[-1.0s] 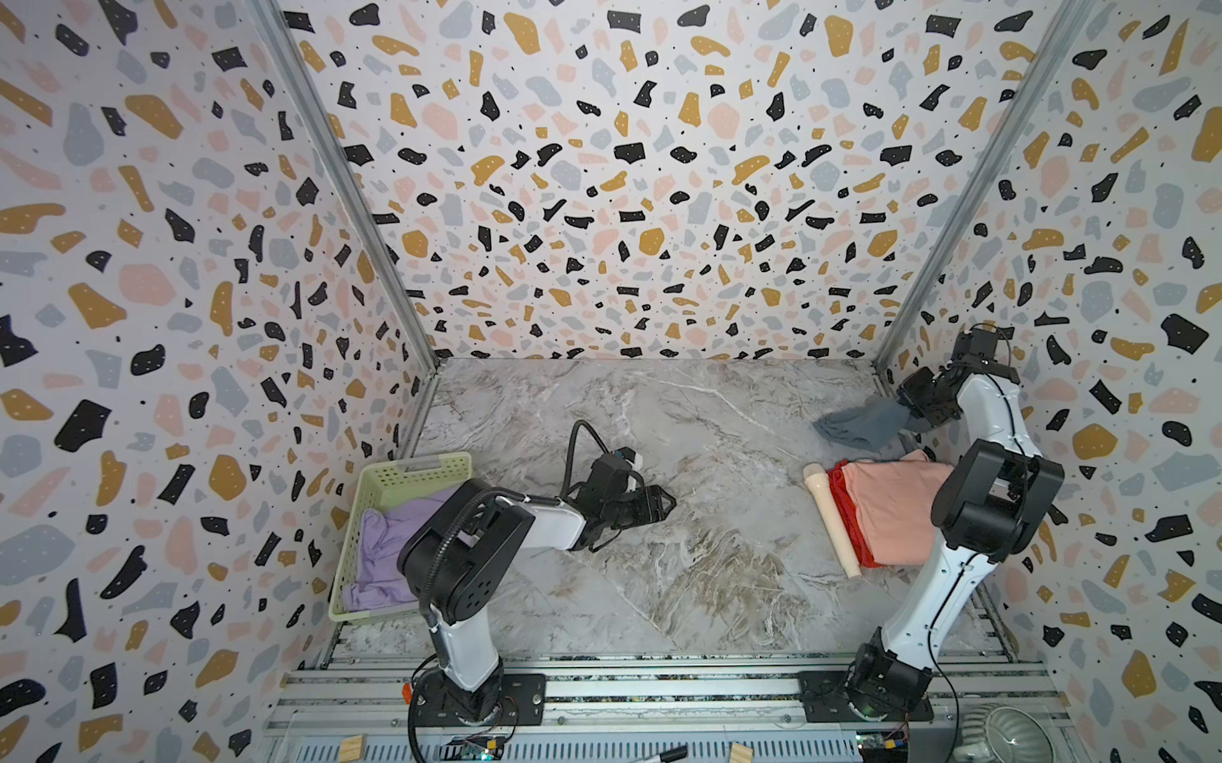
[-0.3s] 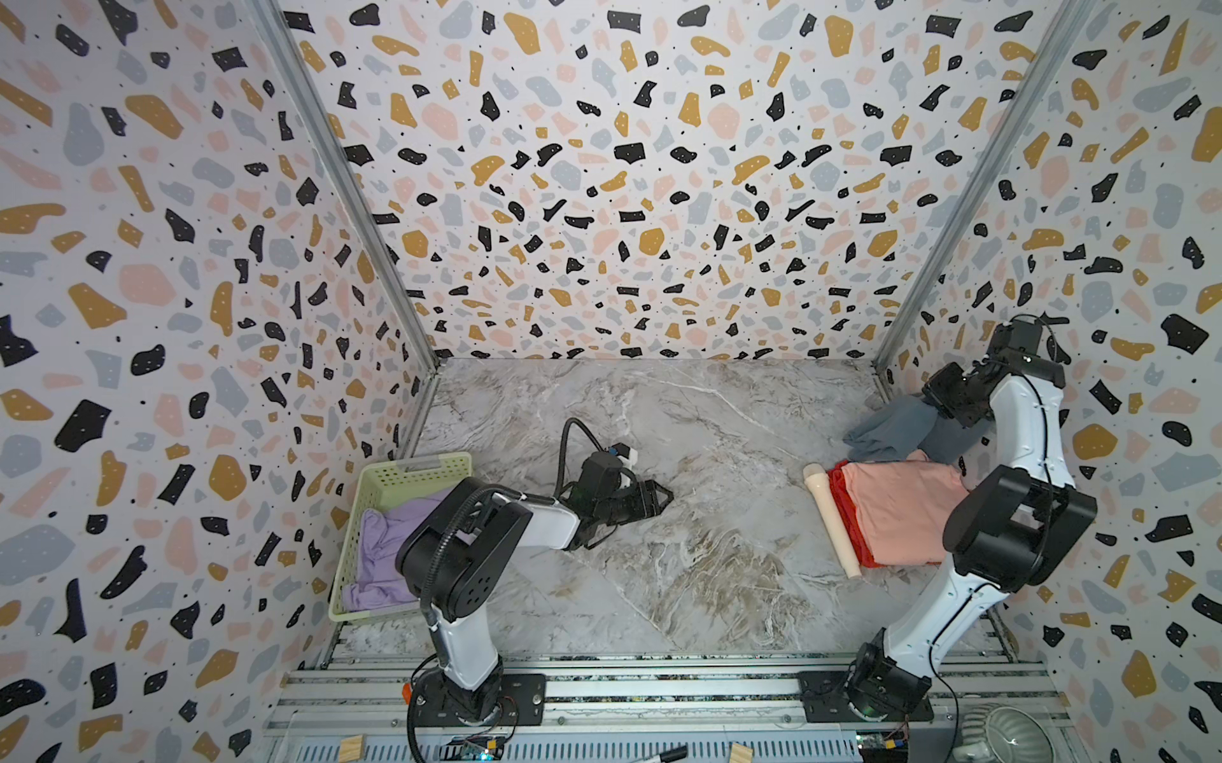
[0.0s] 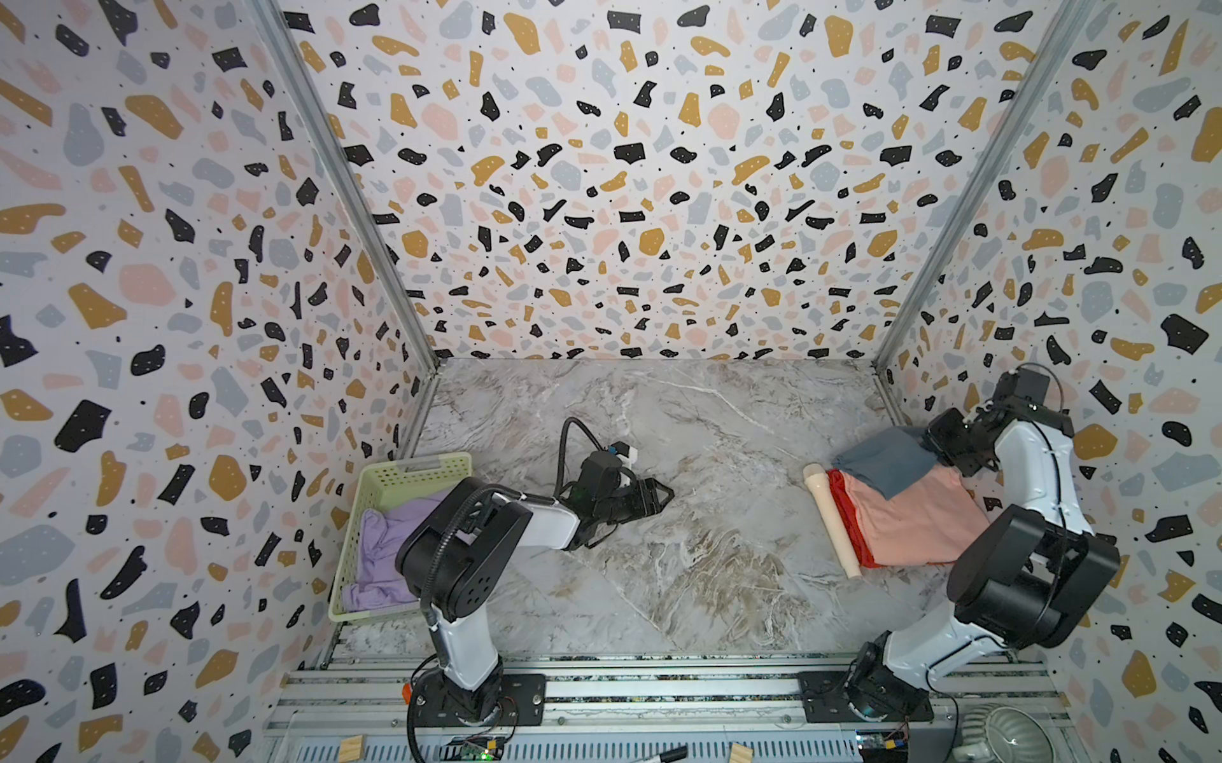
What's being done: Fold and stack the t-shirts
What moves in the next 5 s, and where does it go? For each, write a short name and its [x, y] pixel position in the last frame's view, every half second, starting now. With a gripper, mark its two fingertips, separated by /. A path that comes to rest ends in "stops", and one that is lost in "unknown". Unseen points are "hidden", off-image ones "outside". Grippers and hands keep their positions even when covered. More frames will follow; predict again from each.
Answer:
grey-blue t-shirt: [888, 460] [901, 490] [913, 494] [913, 500] stops
robot's left gripper: [651, 501]/[673, 495] [653, 501]/[675, 495] [653, 500]/[675, 493] [659, 452]/[687, 453] [653, 439]/[683, 443] [628, 428]/[664, 434] [535, 414]/[584, 407] [430, 436]/[480, 409] [433, 482]/[483, 459] [440, 493]/[490, 475] [444, 481]/[494, 465]
robot's right gripper: [924, 440]/[927, 443] [931, 480]/[950, 510] [976, 446]/[996, 480] [912, 489]/[931, 518] [910, 483]/[929, 512] [882, 458]/[903, 481] [858, 413]/[888, 431] [793, 403]/[838, 410] [816, 450]/[865, 461] [818, 470]/[866, 478] [806, 464]/[854, 468]

